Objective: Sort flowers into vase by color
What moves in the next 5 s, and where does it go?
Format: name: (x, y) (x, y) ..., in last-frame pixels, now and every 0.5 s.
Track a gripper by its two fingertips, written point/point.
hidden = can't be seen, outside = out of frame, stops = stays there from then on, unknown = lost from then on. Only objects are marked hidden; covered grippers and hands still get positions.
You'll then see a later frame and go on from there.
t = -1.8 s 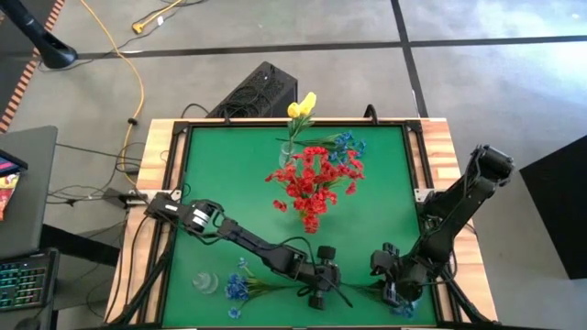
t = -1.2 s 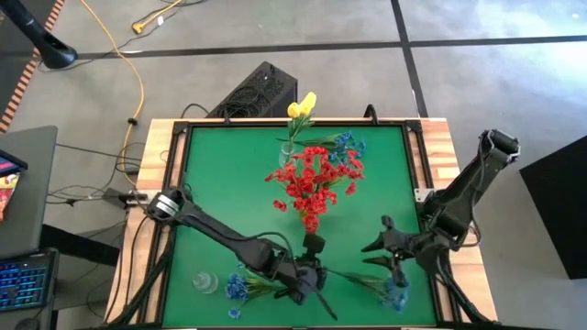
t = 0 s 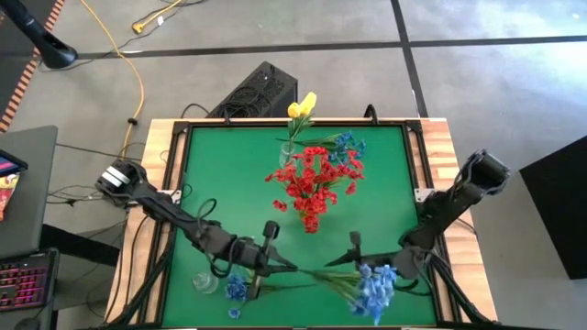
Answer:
light blue flower bunch: (355, 288) (353, 291) (349, 295) (344, 290) (334, 280) (326, 267) (323, 263) (324, 259) (318, 261) (278, 265) (212, 250)
robot's left gripper: (296, 271)/(296, 271) (294, 273)/(294, 273) (294, 274)/(294, 274) (295, 269)/(295, 269) (298, 262)/(295, 272) (299, 260)/(296, 274) (299, 261)/(297, 266) (299, 262)/(299, 262) (301, 262)/(301, 262) (262, 268)/(262, 268) (214, 263)/(214, 263)
robot's right gripper: (326, 277)/(325, 266) (308, 290)/(306, 277) (305, 289)/(304, 272) (303, 273)/(303, 269) (303, 271)/(303, 269) (297, 266)/(297, 263) (296, 264)/(296, 261) (296, 264)/(296, 260) (303, 270)/(302, 251) (313, 275)/(312, 255) (313, 274)/(311, 254)

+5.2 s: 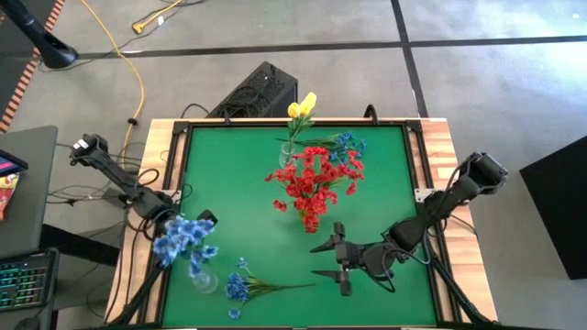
light blue flower bunch: (185, 244) (174, 261) (179, 273) (192, 283) (214, 289) (209, 279) (198, 267) (197, 259) (198, 252) (196, 253) (193, 259)
robot's left gripper: (205, 263)/(205, 263) (191, 274)/(191, 274) (188, 279)/(188, 279) (197, 283)/(197, 283) (201, 281)/(199, 282) (204, 280)/(199, 284) (202, 281)/(197, 284) (202, 273)/(198, 276) (198, 274)/(195, 277) (198, 275)/(194, 277) (195, 276)/(187, 282)
robot's right gripper: (311, 271)/(310, 251) (307, 263)/(308, 244) (304, 257)/(306, 238) (304, 257)/(306, 238) (303, 254)/(305, 236) (303, 254)/(304, 236) (304, 261)/(304, 243) (305, 261)/(305, 243) (306, 261)/(306, 243) (304, 258)/(305, 240) (302, 251)/(303, 233)

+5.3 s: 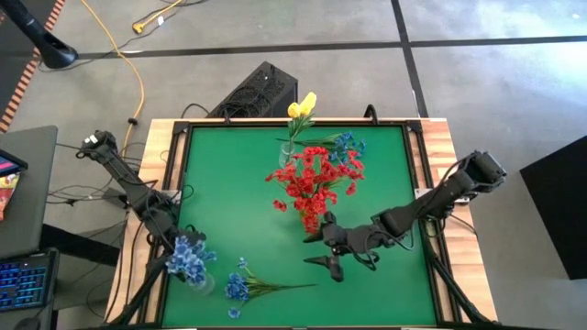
blue flower bunch: (256, 288) (256, 288) (256, 288) (255, 288) (254, 283) (252, 258) (249, 234) (236, 203) (222, 184) (217, 180) (217, 179)
robot's left gripper: (194, 275)/(184, 282) (193, 269)/(185, 277) (204, 250)/(198, 259) (221, 232)/(218, 242) (225, 220)/(223, 232) (216, 191)/(218, 203) (211, 180)/(212, 192) (213, 186)/(214, 198) (219, 197)/(217, 210) (242, 199)/(241, 213) (254, 197)/(252, 210)
robot's right gripper: (304, 261)/(304, 243) (310, 276)/(307, 257) (300, 286)/(296, 269) (294, 290)/(292, 273) (298, 284)/(298, 274) (301, 284)/(301, 283) (293, 252)/(293, 251) (280, 232)/(281, 231) (263, 220)/(263, 219) (261, 214)/(261, 213) (260, 207)/(261, 207)

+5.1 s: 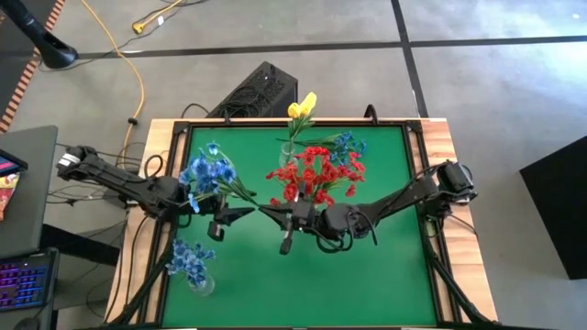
light blue flower bunch: (191, 264) (191, 264) (191, 264) (191, 264) (191, 264) (191, 264) (191, 264) (191, 266) (190, 275) (189, 280) (188, 281)
blue flower bunch: (216, 179) (216, 178) (216, 180) (207, 176) (198, 191) (189, 206) (186, 219) (184, 229) (178, 240) (176, 248) (177, 253)
robot's left gripper: (256, 195)/(254, 208) (256, 197)/(255, 207) (255, 202)/(255, 202) (246, 197)/(246, 197) (200, 196)/(200, 196) (191, 233)/(191, 233) (204, 245)/(204, 245) (190, 257)/(190, 257) (189, 269)/(189, 269) (187, 272)/(187, 272) (186, 273)/(186, 273)
robot's right gripper: (260, 207)/(261, 206) (260, 208)/(261, 207) (260, 210)/(261, 206) (259, 223)/(263, 207) (264, 250)/(267, 228) (271, 270)/(272, 248) (273, 276)/(274, 255) (273, 276)/(274, 254) (273, 274)/(274, 252) stops

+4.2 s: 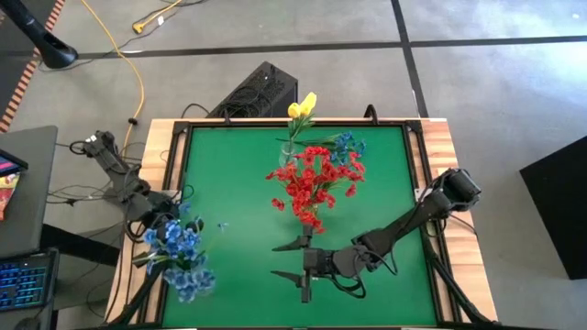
blue flower bunch: (176, 245) (176, 250) (177, 255) (186, 259) (197, 259) (200, 254) stops
robot's left gripper: (188, 271)/(188, 271) (187, 273)/(187, 273) (187, 273)/(187, 273) (194, 271)/(194, 271) (199, 268)/(199, 268) (202, 263)/(201, 265) (205, 260)/(202, 264) (199, 254)/(192, 263) (195, 250)/(189, 258) (197, 230)/(194, 238) (203, 183)/(205, 192)
robot's right gripper: (272, 271)/(273, 250) (271, 271)/(273, 250) (271, 269)/(273, 248) (271, 269)/(273, 248) (271, 270)/(273, 249) (271, 270)/(273, 249) (271, 270)/(273, 249) (271, 270)/(273, 248) (271, 270)/(272, 248) (285, 271)/(286, 252) (344, 259)/(350, 244)

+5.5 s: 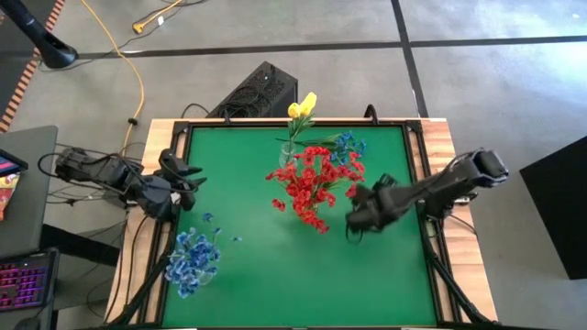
blue flower bunch: (332, 147) (332, 147) (332, 147) (332, 147) (336, 146) (347, 143) (357, 140) (366, 118) (361, 113) (362, 130) (345, 209)
robot's left gripper: (203, 171)/(207, 179) (201, 164)/(206, 172) (209, 165)/(214, 172) (207, 155)/(213, 162) (209, 152)/(215, 159) (210, 151)/(216, 158) (211, 153)/(217, 160) (212, 156)/(217, 164) (213, 157)/(218, 164) (215, 160)/(219, 168) (218, 172)/(221, 181)
robot's right gripper: (365, 204)/(374, 191) (372, 178)/(381, 168) (356, 163)/(365, 154) (350, 150)/(358, 141) (338, 153)/(345, 143) (342, 159)/(344, 156) (369, 150)/(369, 150) (379, 132)/(380, 131) (373, 124)/(373, 123) (372, 138)/(373, 138) (346, 214)/(346, 214)

